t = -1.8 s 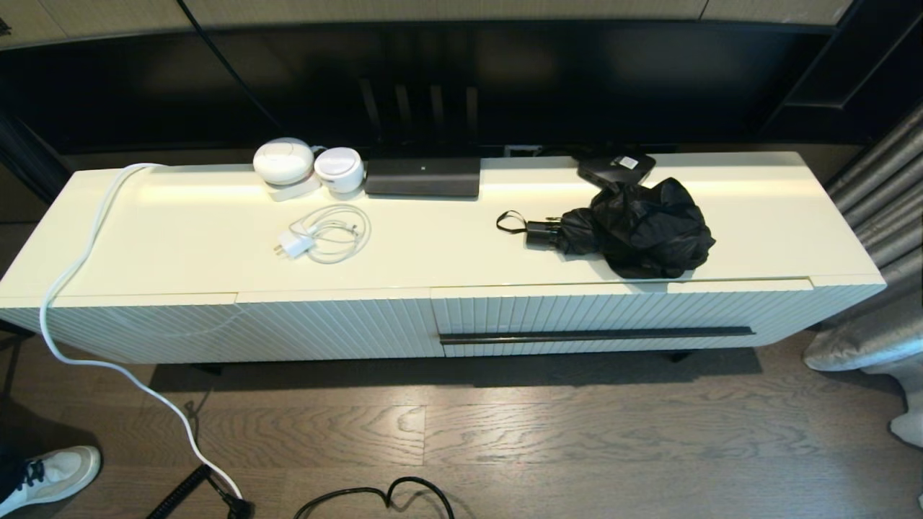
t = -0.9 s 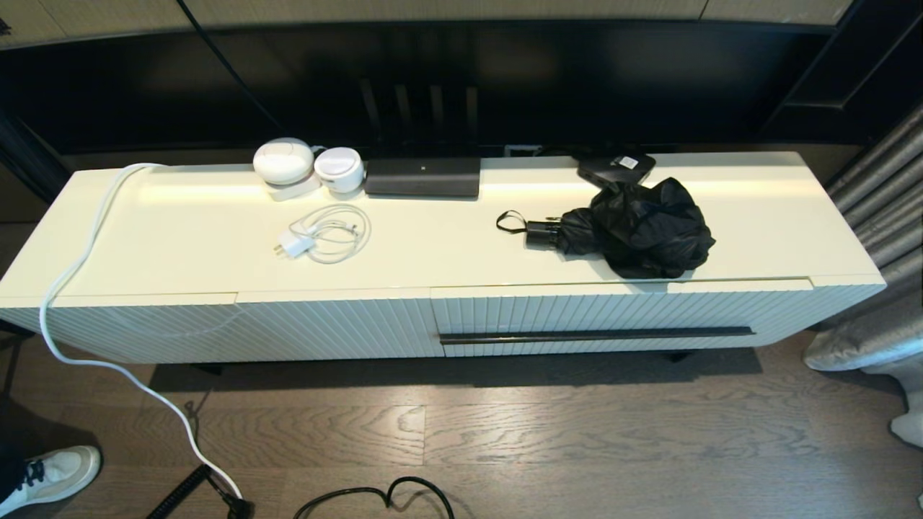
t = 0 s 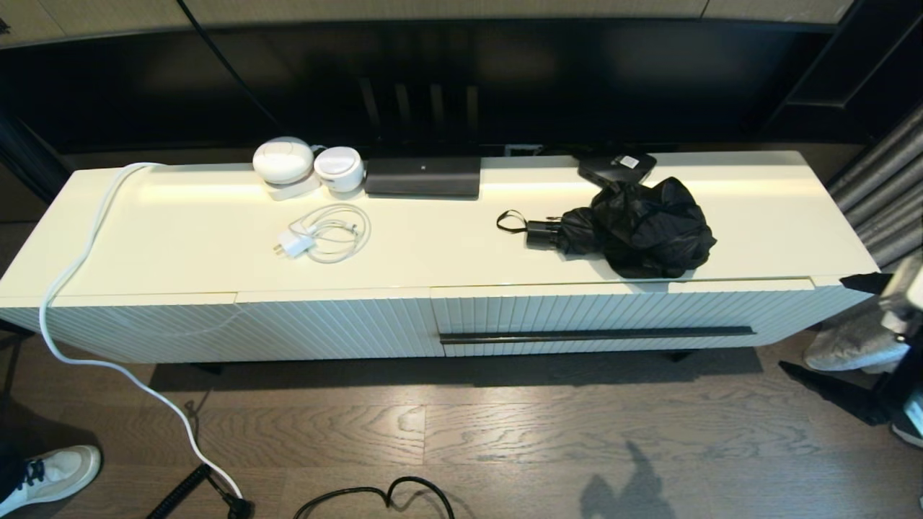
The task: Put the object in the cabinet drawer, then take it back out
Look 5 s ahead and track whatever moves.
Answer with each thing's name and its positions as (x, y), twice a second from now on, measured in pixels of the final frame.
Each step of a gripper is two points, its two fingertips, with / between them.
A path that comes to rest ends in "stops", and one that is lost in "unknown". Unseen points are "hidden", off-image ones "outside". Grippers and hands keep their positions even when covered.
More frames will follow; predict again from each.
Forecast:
robot's right gripper: (778, 367)/(839, 286) (710, 349)/(732, 265) (675, 360)/(683, 279) (624, 365)/(634, 294) (597, 374)/(607, 310) (581, 383)/(591, 323) (577, 401)/(584, 343) (570, 394)/(578, 339) (566, 382)/(575, 329) (566, 383)/(575, 330) (569, 394)/(577, 340)

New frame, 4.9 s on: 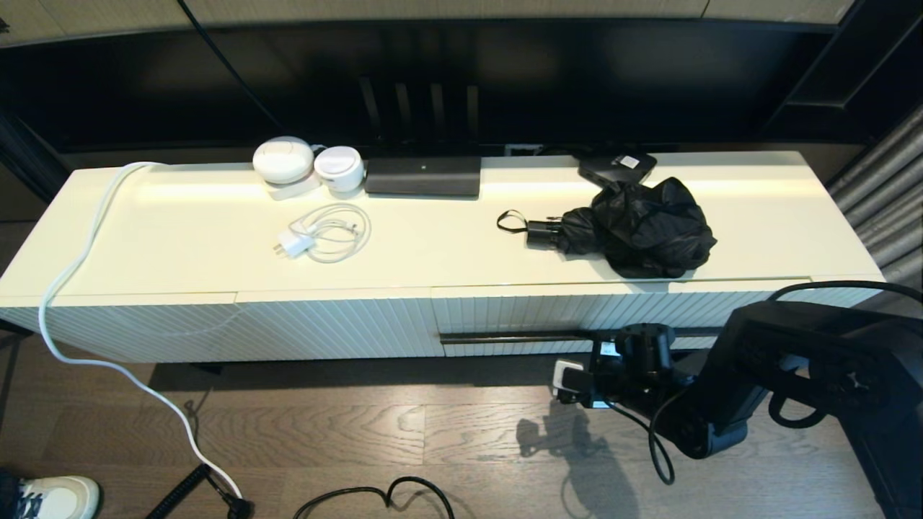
cream drawer with black handle: (611, 313) (614, 318) (617, 325) (619, 332) stops
robot's right gripper: (568, 392)/(577, 339) (571, 409)/(578, 354) (577, 433)/(581, 374) (589, 445)/(591, 382) (624, 427)/(629, 358) (699, 397)/(699, 393) (693, 357)/(693, 355) (623, 337)/(623, 335) (611, 336)/(611, 334) (611, 324)/(611, 322) (609, 321)/(609, 320)

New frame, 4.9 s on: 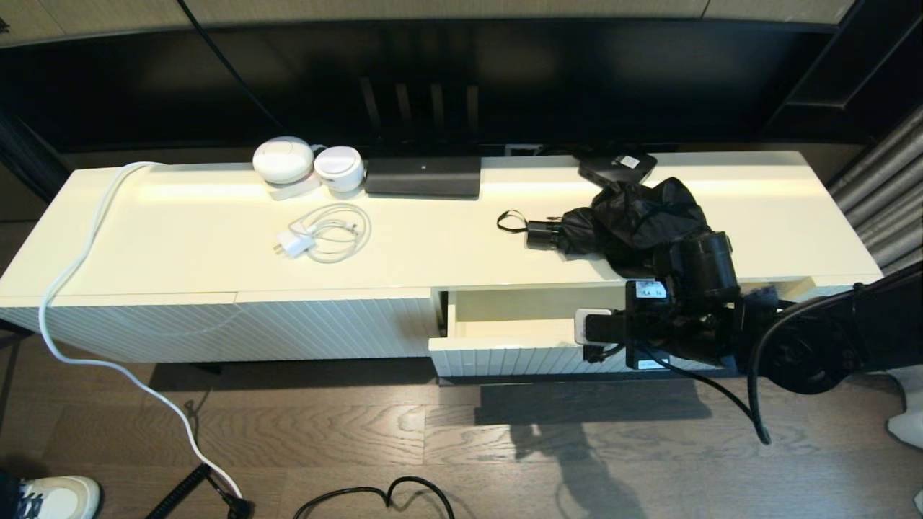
cream drawer with black handle: (619, 332) (620, 334) (622, 340) (625, 348) (631, 360) stops
robot's right gripper: (609, 321)/(609, 320) (611, 330)/(611, 329) (615, 351)/(615, 350) (626, 382)/(625, 380) (639, 415)/(638, 414) (648, 426)/(648, 424) (661, 441)/(661, 439) (716, 397)/(716, 395) (772, 335)/(772, 333) (685, 272)/(685, 270) (631, 271)/(632, 220)

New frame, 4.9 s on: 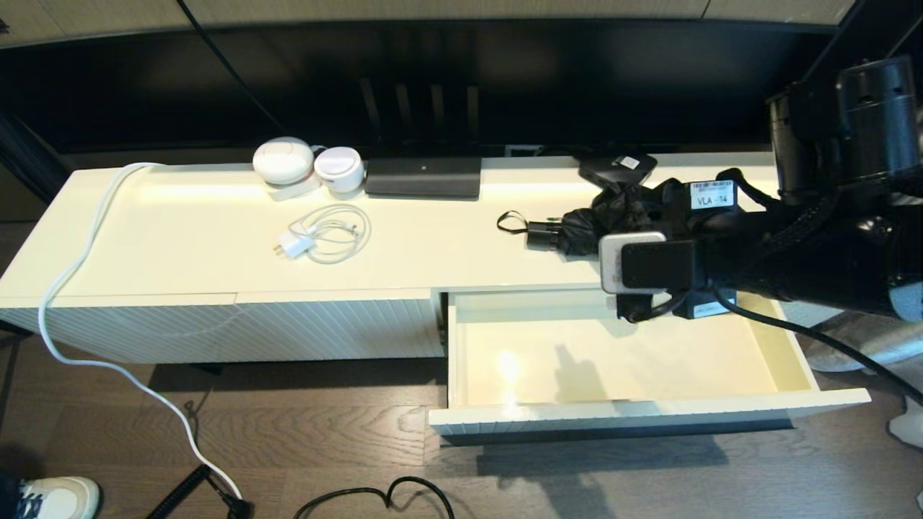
black folded umbrella: (630, 231) (630, 231) (630, 231) (630, 231) (632, 230) (634, 230) (636, 229) (651, 232) (687, 265) (692, 284) (686, 307)
robot's right gripper: (634, 273)/(633, 227) (624, 268)/(628, 204) (611, 267)/(614, 201) (597, 255)/(602, 190) (594, 258)/(599, 195) (591, 243)/(595, 209) (597, 246)/(599, 218) (619, 248)/(619, 217) (671, 286)/(668, 251) (671, 308)/(669, 271) (661, 332)/(659, 296)

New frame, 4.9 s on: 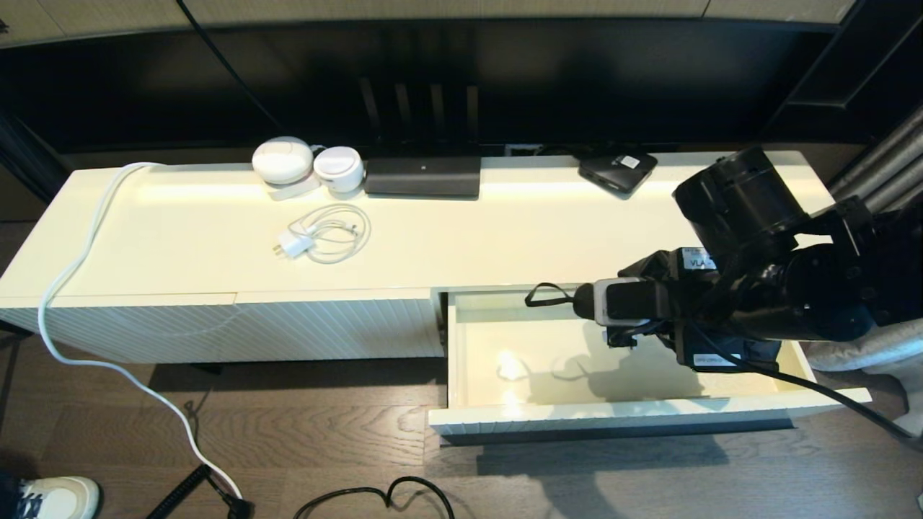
black folded umbrella: (687, 306) (684, 316) (681, 318) (635, 341) (623, 347) stops
robot's right gripper: (663, 330)/(661, 293) (661, 338)/(660, 305) (664, 336)/(663, 305) (643, 345)/(642, 303) (634, 348)/(635, 286) (669, 355)/(664, 308) (675, 389)/(675, 387) (684, 453)/(683, 451) (683, 469)/(683, 466) (690, 495)/(690, 492) (670, 487)/(670, 485)

